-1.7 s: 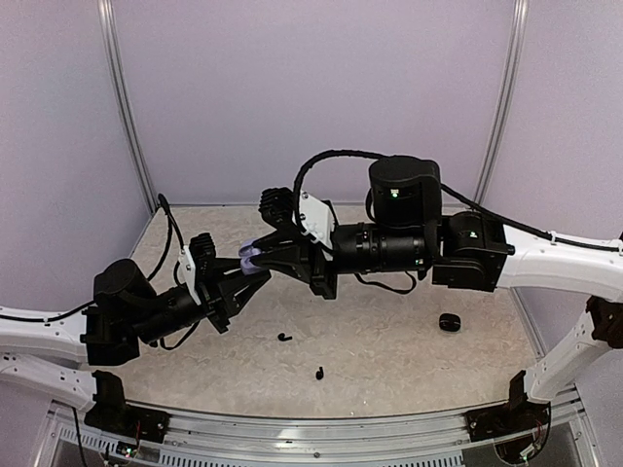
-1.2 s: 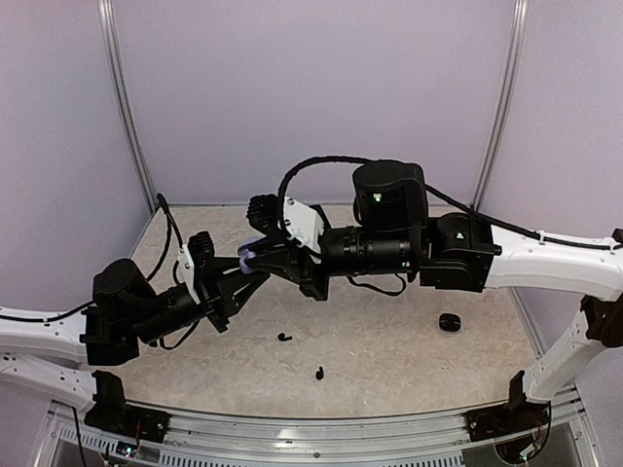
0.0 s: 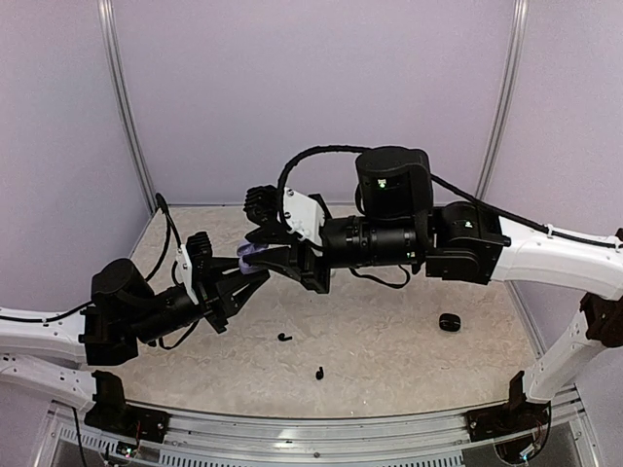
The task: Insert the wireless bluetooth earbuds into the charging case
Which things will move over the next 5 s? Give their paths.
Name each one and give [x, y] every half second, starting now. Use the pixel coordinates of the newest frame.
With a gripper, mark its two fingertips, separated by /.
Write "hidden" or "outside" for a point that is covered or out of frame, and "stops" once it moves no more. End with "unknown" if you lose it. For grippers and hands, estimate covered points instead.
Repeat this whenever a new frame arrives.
purple charging case: [253, 258] [253, 258] [253, 258] [254, 258] [256, 260] [261, 266] [264, 275] [268, 284] [269, 284] [267, 281] [266, 280]
robot's left gripper: [261, 262]/[267, 272] [261, 262]/[267, 272] [261, 262]/[267, 272] [262, 262]/[267, 272] [264, 264]/[270, 275] [270, 274]/[274, 286] [272, 283]/[275, 295] [275, 290]/[277, 304] [277, 291]/[279, 305] [274, 284]/[276, 296] [273, 281]/[275, 293]
robot's right gripper: [245, 260]/[249, 240] [249, 262]/[251, 249] [249, 258]/[251, 246] [250, 262]/[252, 251] [248, 258]/[250, 246] [260, 226]/[267, 204] [264, 226]/[272, 202] [266, 235]/[274, 209] [267, 256]/[272, 231] [274, 263]/[276, 237] [273, 271]/[274, 247]

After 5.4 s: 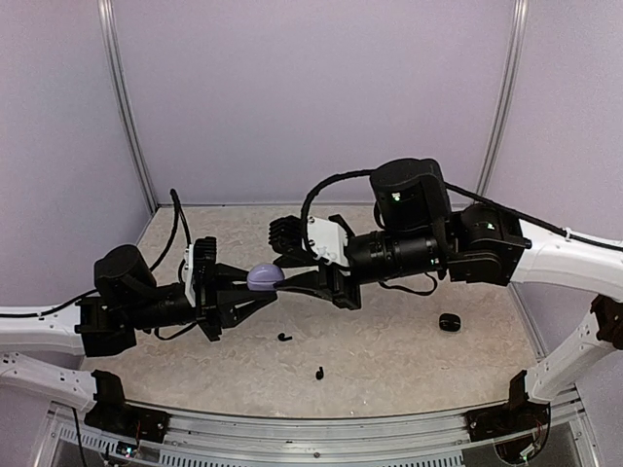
purple charging case: [266, 278] [268, 270] [277, 275] [286, 280] [292, 287] [294, 291] [297, 294] [319, 274] [347, 256] [349, 266] [343, 275]
robot's left gripper: [272, 280]/[274, 291] [273, 275]/[274, 285] [286, 281]/[285, 290] [295, 290]/[293, 298] [299, 297]/[297, 305] [303, 303]/[301, 309] [303, 301]/[301, 308] [296, 278]/[293, 297] [240, 225]/[259, 242] [221, 228]/[249, 233] [219, 229]/[248, 234]
robot's right gripper: [276, 287]/[277, 267] [298, 310]/[298, 266] [301, 301]/[301, 247] [297, 301]/[296, 252] [300, 309]/[296, 262] [293, 319]/[287, 275] [293, 314]/[288, 275] [300, 310]/[298, 275] [350, 252]/[360, 232] [339, 272]/[349, 260] [340, 282]/[350, 272]

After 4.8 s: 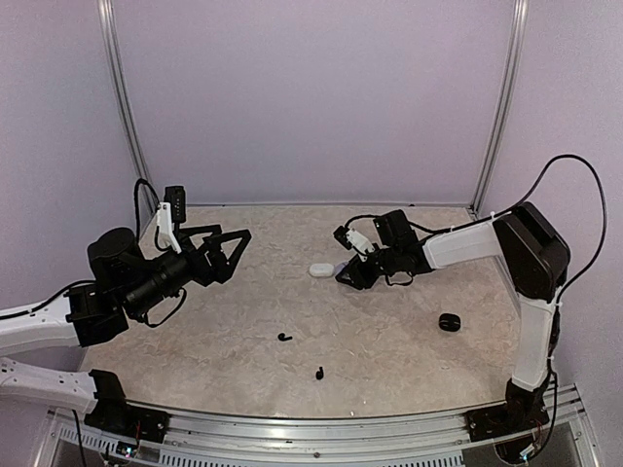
black charging case: [450, 322] [450, 322] [450, 322] [450, 322] [450, 322] [449, 322] [424, 321] [369, 298] [335, 328] [326, 340] [324, 353]
robot's left gripper: [219, 228]/[248, 233] [219, 232]/[248, 237] [216, 231]/[244, 236] [214, 231]/[243, 236] [218, 235]/[247, 239] [218, 236]/[248, 240] [220, 238]/[250, 242] [260, 273]/[283, 303] [294, 312]/[301, 357] [315, 325]/[314, 366] [322, 340]/[317, 371]
robot's right gripper: [339, 277]/[349, 267] [335, 282]/[348, 269] [344, 250]/[367, 230] [384, 249]/[416, 241] [438, 299]/[474, 305] [437, 316]/[464, 322] [417, 316]/[436, 319] [360, 294]/[377, 293] [327, 327]/[333, 318] [319, 341]/[321, 331] [315, 356]/[317, 347]

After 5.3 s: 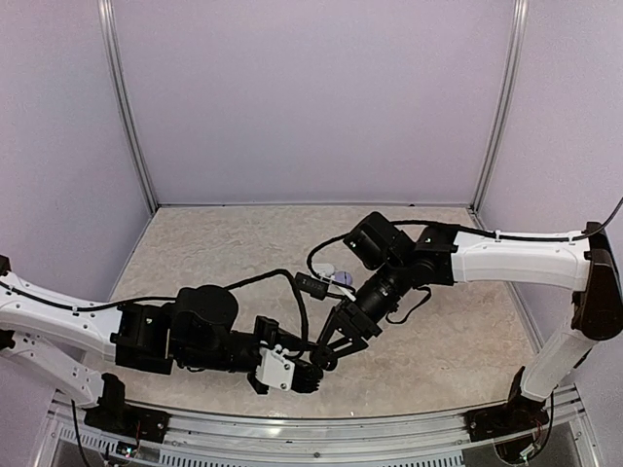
black charging case: [324, 358] [326, 357] [312, 314] [283, 239] [280, 223] [284, 224] [288, 231] [300, 250] [308, 276] [310, 285] [307, 264]
robot's left gripper: [322, 349]/[319, 368] [324, 353]/[321, 368] [310, 316]/[312, 331] [266, 226]/[270, 237] [266, 218]/[269, 228] [270, 219]/[272, 229] [272, 222]/[275, 234] [266, 219]/[273, 237] [299, 264]/[303, 279] [305, 276]/[307, 285] [296, 252]/[298, 262]
robot's right gripper: [316, 361]/[317, 352] [316, 359]/[315, 347] [336, 270]/[339, 251] [341, 237]/[343, 210] [303, 249]/[302, 218] [294, 237]/[292, 221] [290, 237]/[288, 227] [305, 259]/[306, 249] [316, 288]/[316, 279] [318, 293]/[317, 283] [322, 287]/[322, 260]

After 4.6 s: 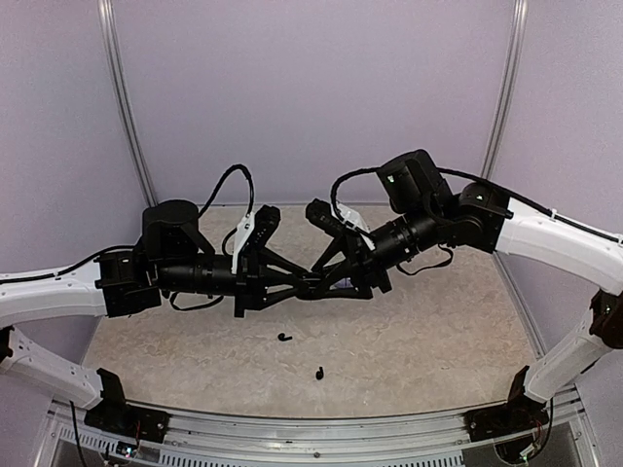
black charging case: [311, 286] [306, 256] [303, 241] [306, 242] [307, 243] [307, 245] [307, 246] [307, 249] [306, 253] [309, 254] [324, 256]
robot's left gripper: [305, 275]/[307, 285] [295, 245]/[296, 254] [292, 231]/[293, 240] [295, 233]/[296, 242] [296, 233]/[297, 242] [296, 236]/[297, 245] [296, 234]/[298, 247] [288, 222]/[293, 235] [279, 220]/[288, 238] [288, 235]/[295, 253] [290, 237]/[298, 255]
robot's right gripper: [316, 294]/[315, 273] [318, 279]/[317, 253] [312, 262]/[310, 241] [310, 261]/[308, 242] [308, 260]/[306, 248] [308, 262]/[306, 246] [308, 259]/[307, 249] [308, 271]/[307, 260] [309, 269]/[309, 259] [310, 273]/[309, 262] [312, 281]/[311, 270]

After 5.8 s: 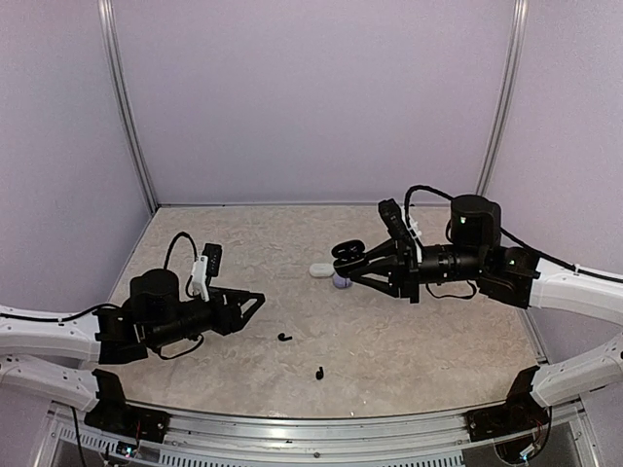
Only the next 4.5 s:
black charging case: [349, 258] [353, 260] [354, 262] [355, 263] [356, 264] [358, 267] [359, 269] stops
black earbud: [284, 338] [284, 338] [285, 337] [292, 336] [299, 329] [300, 328] [298, 329] [294, 332] [279, 346] [260, 364]
robot's left gripper: [248, 294]/[263, 297] [256, 331]/[271, 328] [271, 339]/[284, 336] [288, 332]/[299, 330] [291, 312]/[304, 313] [307, 307]/[318, 314] [304, 319]/[313, 325] [303, 325]/[308, 330] [274, 345]/[278, 349] [263, 359]/[270, 366]
robot's right gripper: [352, 274]/[353, 265] [356, 275]/[357, 266] [357, 277]/[358, 268] [357, 278]/[358, 269] [358, 280]/[359, 271] [361, 282]/[363, 273] [362, 283]/[364, 274] stops

